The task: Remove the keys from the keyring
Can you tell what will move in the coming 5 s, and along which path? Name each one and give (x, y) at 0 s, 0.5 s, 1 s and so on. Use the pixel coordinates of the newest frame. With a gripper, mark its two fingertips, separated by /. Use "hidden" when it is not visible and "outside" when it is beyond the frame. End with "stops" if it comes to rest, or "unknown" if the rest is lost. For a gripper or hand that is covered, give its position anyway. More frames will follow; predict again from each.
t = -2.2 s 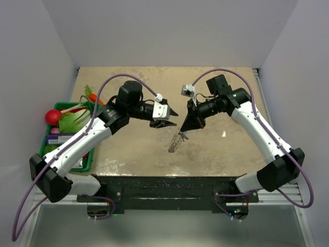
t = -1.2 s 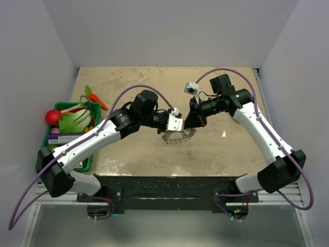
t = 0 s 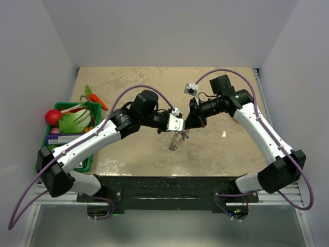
metal ring disc with small keyrings: (178, 139) (179, 134) (180, 129) (184, 134) (180, 134) (178, 133) (179, 134) (179, 134) (177, 135) stops
key with blue tag: (186, 136) (186, 131) (187, 126) (187, 127) (184, 126) (182, 125) (182, 126) (182, 128) (181, 129) stops
robot's left gripper: (182, 126)/(182, 128) (183, 127)/(183, 127) (183, 120)/(183, 120) (185, 121)/(185, 121) (184, 120)/(184, 120) (183, 119)/(183, 119) (181, 121)/(181, 121) (181, 120)/(181, 120) (180, 122)/(180, 122) stops
robot's right gripper: (182, 128)/(182, 128) (184, 130)/(184, 129) (193, 127)/(194, 119) (189, 121)/(190, 116) (187, 120)/(188, 118) (185, 122)/(185, 122) (182, 124)/(182, 124) (184, 130)/(184, 124) (184, 126)/(184, 120) (183, 129)/(182, 124) (182, 129)/(181, 125)

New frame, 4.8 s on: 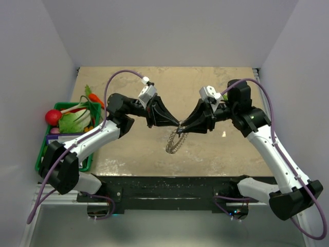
key with blue tag: (180, 131) (181, 133) (181, 135) (181, 136) (181, 137) (182, 138) (182, 138) hidden hidden hidden hidden
robot's left gripper: (179, 123)/(179, 123) (179, 123)/(179, 123) (180, 122)/(179, 122) (179, 117)/(177, 123) (179, 98)/(178, 107) (178, 111)/(176, 120) (179, 123)/(177, 128) (181, 125)/(179, 130) (181, 125)/(179, 128) (181, 125)/(180, 126) (181, 126)/(181, 126)

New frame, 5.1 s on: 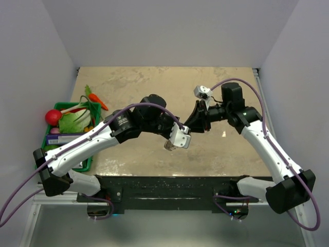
metal ring disc with small keyrings: (176, 138) (177, 135) (179, 133) (180, 131) (178, 130) (177, 130) (175, 131) (174, 134) (174, 138) (174, 137) (172, 134)
key with blue tag: hidden hidden hidden (185, 125) (185, 127) (185, 129) (182, 130) (181, 133) stops
robot's left gripper: (181, 126)/(181, 126) (181, 127)/(181, 127) (183, 123)/(183, 123) (182, 121)/(182, 121) (182, 118)/(182, 118) (183, 120)/(183, 120) (183, 122)/(183, 122) (182, 124)/(182, 124) (180, 127)/(180, 127) stops
robot's right gripper: (182, 130)/(181, 127) (188, 130)/(189, 121) (184, 132)/(185, 123) (184, 127)/(185, 121) (185, 123)/(185, 123) (183, 125)/(183, 125) (181, 126)/(181, 126) (179, 129)/(179, 129) (179, 131)/(179, 131) (179, 131)/(179, 131) (178, 128)/(178, 128)

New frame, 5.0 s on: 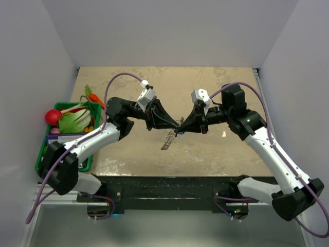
metal ring disc with small keyrings: (172, 134) (172, 136) (174, 140) (174, 140) (176, 140) (179, 139) (182, 139) (182, 137) (181, 137) stops
key with blue tag: (180, 133) (178, 132) (178, 133) (180, 133) (182, 133) (185, 133) stops
robot's left gripper: (179, 127)/(179, 127) (178, 128)/(178, 128) (178, 128)/(178, 128) (177, 128)/(177, 128) (178, 123)/(176, 130) (182, 112)/(181, 121) (181, 120)/(181, 127) (183, 123)/(183, 128) stops
robot's right gripper: (178, 128)/(178, 128) (178, 130)/(178, 128) (179, 130)/(178, 128) (179, 128)/(179, 128) (181, 126)/(181, 126) (184, 128)/(184, 128) (185, 126)/(185, 126) (185, 126)/(185, 126) (184, 126)/(184, 126) (184, 130)/(185, 124) (189, 127)/(190, 121)

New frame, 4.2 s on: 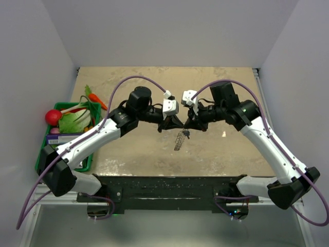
metal ring disc with small keyrings: (180, 137) (180, 136) (180, 135) (180, 134) (178, 135) (179, 135) (173, 131) (172, 132) (170, 133) stops
key with blue tag: (187, 133) (186, 133) (186, 132) (186, 131) (184, 130) (183, 130) (189, 129) (194, 125) (198, 121) (201, 118) (201, 118)
robot's left gripper: (184, 126)/(184, 126) (183, 126)/(183, 126) (182, 125)/(182, 125) (182, 124)/(182, 124) (182, 123)/(182, 123) (182, 123)/(182, 123) (168, 119)/(168, 119) (156, 112)/(156, 112) (151, 105)/(156, 111) (138, 90)/(149, 101) (119, 90)/(135, 104)
robot's right gripper: (184, 126)/(184, 126) (188, 127)/(189, 120) (187, 131)/(188, 125) (186, 128)/(186, 125) (185, 127)/(185, 127) (182, 128)/(182, 128) (190, 126)/(190, 126) (197, 123)/(197, 123) (200, 118)/(205, 113) (202, 105)/(216, 93) (224, 108)/(247, 98)

